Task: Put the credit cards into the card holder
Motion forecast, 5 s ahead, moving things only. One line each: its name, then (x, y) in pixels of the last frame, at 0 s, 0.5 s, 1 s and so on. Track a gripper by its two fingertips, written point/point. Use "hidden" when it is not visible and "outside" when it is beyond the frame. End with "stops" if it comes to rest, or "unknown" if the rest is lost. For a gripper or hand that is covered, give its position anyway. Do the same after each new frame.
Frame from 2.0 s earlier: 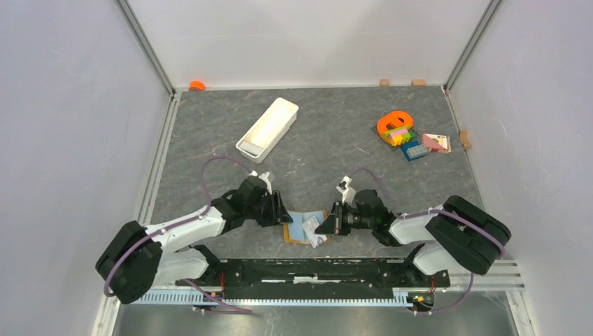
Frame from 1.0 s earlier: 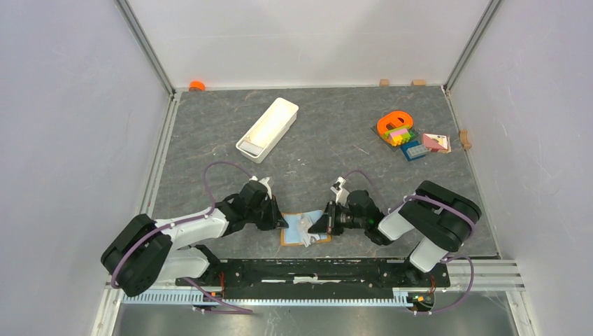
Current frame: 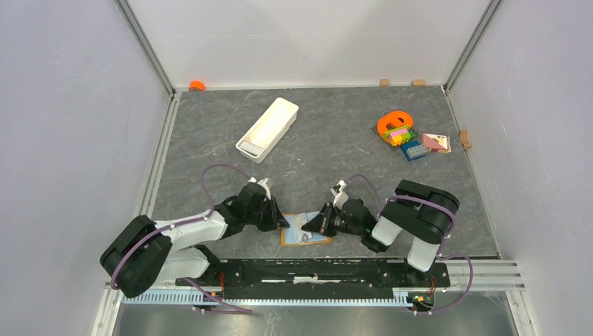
robot's right gripper: (302, 228)/(302, 228) (304, 229)/(305, 229) (302, 222)/(311, 221) (302, 220)/(314, 216) (298, 229)/(310, 225) (292, 234)/(304, 229) (308, 223)/(321, 217) (318, 230)/(327, 226) (317, 228)/(326, 224) (316, 229)/(322, 226) (308, 230)/(313, 227)

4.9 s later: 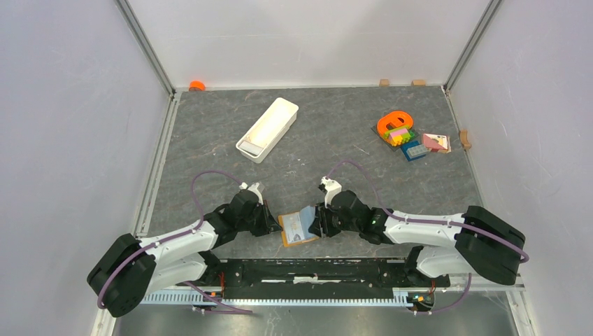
robot's left gripper: (281, 228)/(281, 228) (281, 228)/(281, 228) (281, 228)/(281, 228) (263, 216)/(282, 213) (245, 165)/(265, 158) (236, 149)/(258, 141) (234, 157)/(253, 144) stops
robot's right gripper: (309, 230)/(314, 227) (306, 230)/(313, 226) (300, 229)/(308, 225) (308, 220)/(320, 212) (304, 190)/(320, 179) (304, 193)/(321, 178) (302, 195)/(317, 178) (303, 202)/(317, 185) stops

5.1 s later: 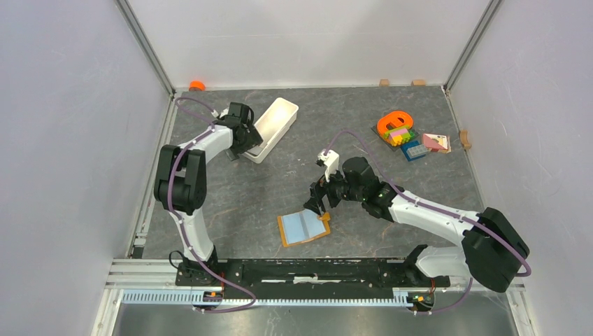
white rectangular tray: (267, 130) (267, 132) (267, 134) (267, 135) (268, 135) (266, 136) (266, 136) (267, 137) (279, 141) (299, 142) (301, 142)
robot's left gripper: (239, 156)/(257, 145) (238, 157)/(255, 147) (238, 156)/(253, 148) (238, 156)/(252, 149) (238, 155)/(254, 148) (236, 145)/(257, 139) (259, 138)/(277, 141) (266, 147)/(284, 152) (288, 154)/(306, 158) (315, 152)/(332, 155) (308, 156)/(322, 167)
robot's right gripper: (305, 204)/(318, 188) (305, 204)/(318, 188) (305, 203)/(318, 188) (305, 204)/(318, 189) (304, 206)/(317, 190) (304, 206)/(317, 191) (308, 207)/(321, 191) (311, 206)/(324, 191) (312, 203)/(326, 188) (322, 195)/(341, 183) (328, 194)/(347, 184)

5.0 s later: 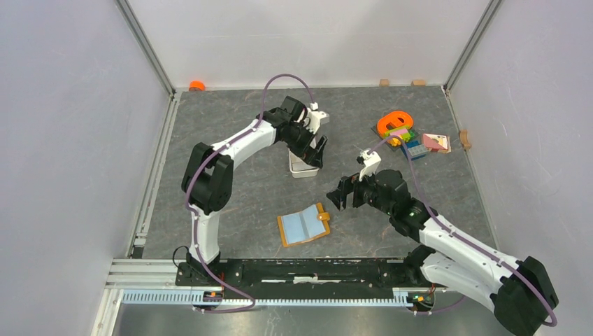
gold credit card: hidden hidden hidden hidden hidden hidden hidden hidden (299, 151) (299, 149) (315, 172)
robot's left gripper: (308, 155)/(322, 167) (305, 159)/(317, 173) (303, 162)/(315, 177) (304, 164)/(316, 180) (304, 164)/(314, 179) (304, 165)/(312, 175) (305, 165)/(309, 171) (306, 163)/(306, 163) (301, 154)/(301, 154) (295, 148)/(295, 148) (313, 169)/(313, 169)
robot's right gripper: (328, 194)/(347, 184) (328, 194)/(347, 184) (327, 196)/(346, 187) (327, 197)/(346, 187) (327, 197)/(346, 187) (326, 198)/(345, 188) (325, 198)/(343, 188) (325, 199)/(343, 189) (327, 196)/(345, 186) (329, 188)/(345, 179) (326, 187)/(332, 177)

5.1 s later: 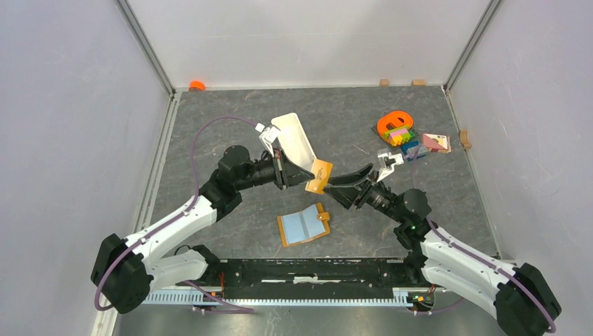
gold credit card: (319, 176) (319, 184) (318, 204) (316, 221) (313, 223) (312, 223) (309, 224) (306, 227) (305, 228) stops
robot's left gripper: (314, 175)/(314, 175) (314, 185)/(314, 185) (287, 202)/(299, 204) (272, 229)/(287, 227) (274, 232)/(285, 230) (277, 230)/(287, 228) (277, 230)/(286, 229) stops
robot's right gripper: (324, 187)/(328, 179) (320, 189)/(320, 189) (320, 205)/(320, 205) (318, 225)/(318, 225) (315, 228)/(315, 228) (313, 226)/(313, 226) (311, 228)/(311, 228) (309, 230)/(309, 230) (303, 232)/(303, 232) stops

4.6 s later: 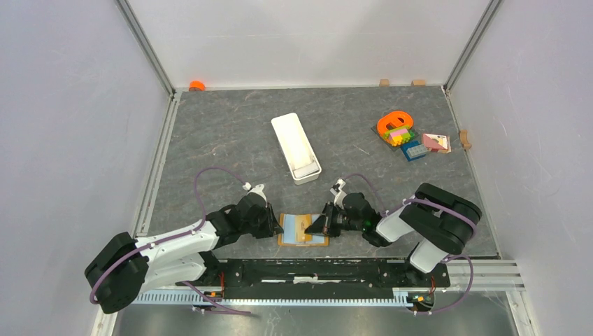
robot's left gripper: (279, 231)/(282, 230) (281, 232)/(283, 231) (281, 232)/(283, 231) (284, 230)/(288, 229) (289, 232)/(291, 231) (288, 232)/(291, 231) stops
robot's right gripper: (306, 230)/(306, 230) (301, 231)/(301, 231) (304, 222)/(310, 222) (308, 220)/(319, 218) (304, 228)/(312, 225) (300, 223)/(310, 218) (318, 216)/(328, 211) (323, 220)/(332, 216) (324, 221)/(330, 218) (315, 223)/(320, 220) (304, 228)/(314, 220)

